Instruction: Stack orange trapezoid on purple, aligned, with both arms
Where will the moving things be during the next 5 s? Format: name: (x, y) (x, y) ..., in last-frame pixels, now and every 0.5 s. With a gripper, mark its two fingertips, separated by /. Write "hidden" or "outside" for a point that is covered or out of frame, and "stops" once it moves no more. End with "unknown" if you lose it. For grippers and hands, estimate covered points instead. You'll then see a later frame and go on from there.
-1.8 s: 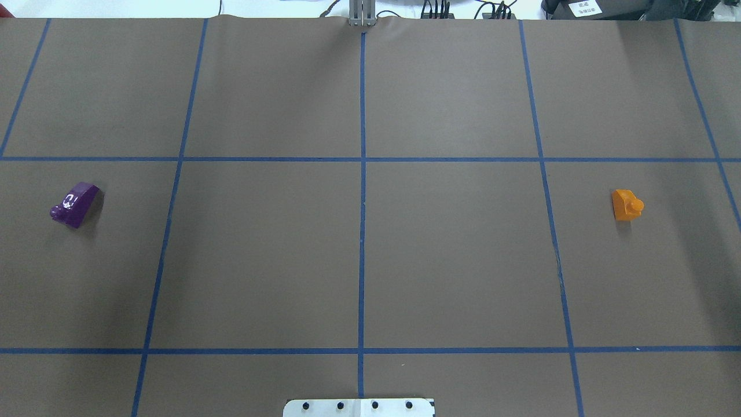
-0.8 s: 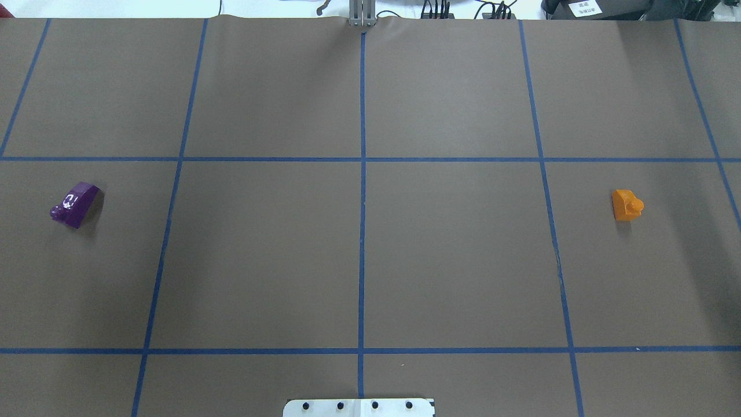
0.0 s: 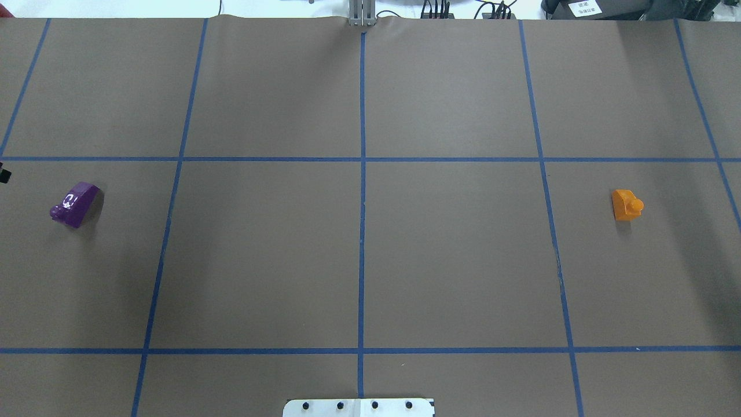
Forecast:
purple trapezoid block: (75, 205) (75, 205) (76, 205) (79, 205) (121, 186) (198, 171) (308, 169) (349, 173) (363, 183) (367, 190) (367, 190)
robot's left gripper: outside/(12, 180) (25, 198)/(65, 206) (47, 210)/(85, 219) (65, 214)/(81, 217) (86, 199)/(100, 203) (200, 178)/(213, 185) (299, 177)/(312, 185) (340, 178)/(353, 187) (348, 190)/(360, 199) (353, 193)/(366, 202) (346, 168)/(376, 189)

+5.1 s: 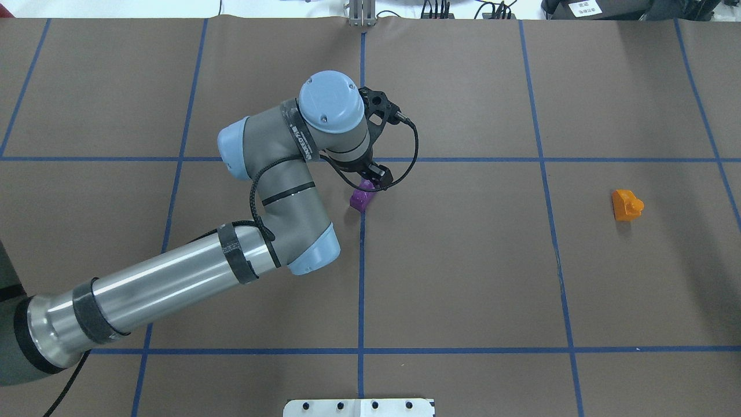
orange trapezoid block: (626, 205) (626, 205) (626, 205) (626, 205) (626, 205) (627, 205) (626, 205) (626, 186) (571, 155) (448, 156) (411, 164)
robot's left gripper: (343, 161)/(375, 182) (307, 125)/(345, 144) (212, 116)/(255, 138) (185, 120)/(228, 142) (183, 121)/(226, 143) (183, 120)/(226, 143) (182, 119)/(226, 142) (153, 113)/(197, 135) (70, 95)/(114, 119) outside/(26, 112) outside
robot's right gripper: outside (708, 145)/outside (631, 185)/(673, 191) (611, 199)/(652, 202) (602, 196)/(642, 199) (601, 201)/(638, 204) (610, 206)/(625, 207) (610, 188)/(625, 190) (554, 153)/(569, 158) (436, 152)/(453, 159) (364, 165)/(377, 175)

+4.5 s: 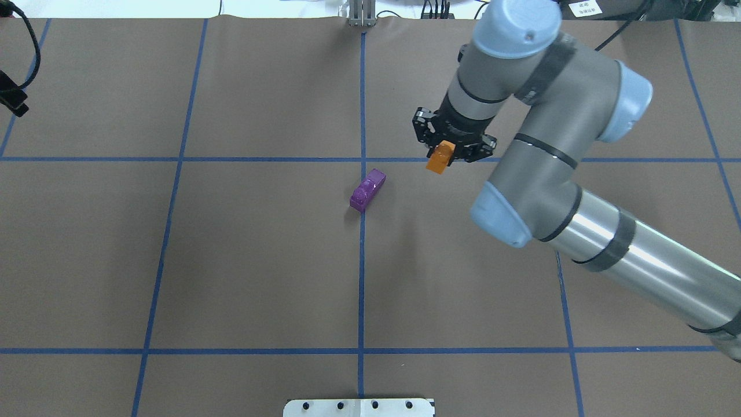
orange trapezoid block: (441, 156) (409, 164) (377, 172) (362, 177) (362, 178) (362, 181) stops
robot's left gripper: outside/(21, 112) outside outside outside outside outside outside outside outside outside outside
robot's right gripper: (430, 153)/(446, 160) (362, 166)/(375, 175) (356, 171)/(369, 181) (354, 174)/(366, 184) (356, 175)/(368, 185) (355, 178)/(367, 187) (354, 181)/(365, 190) (356, 182)/(367, 192) (354, 180)/(366, 190) (342, 144)/(373, 170) (393, 96)/(438, 123)

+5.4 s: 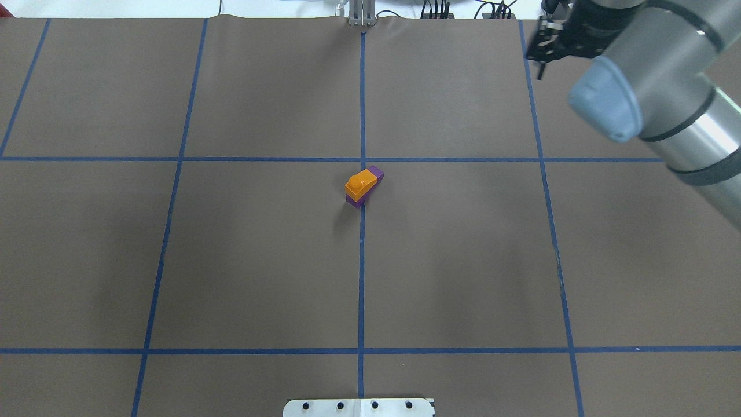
robot's right gripper: (533, 78)/(589, 88) outside outside outside outside outside outside outside stops

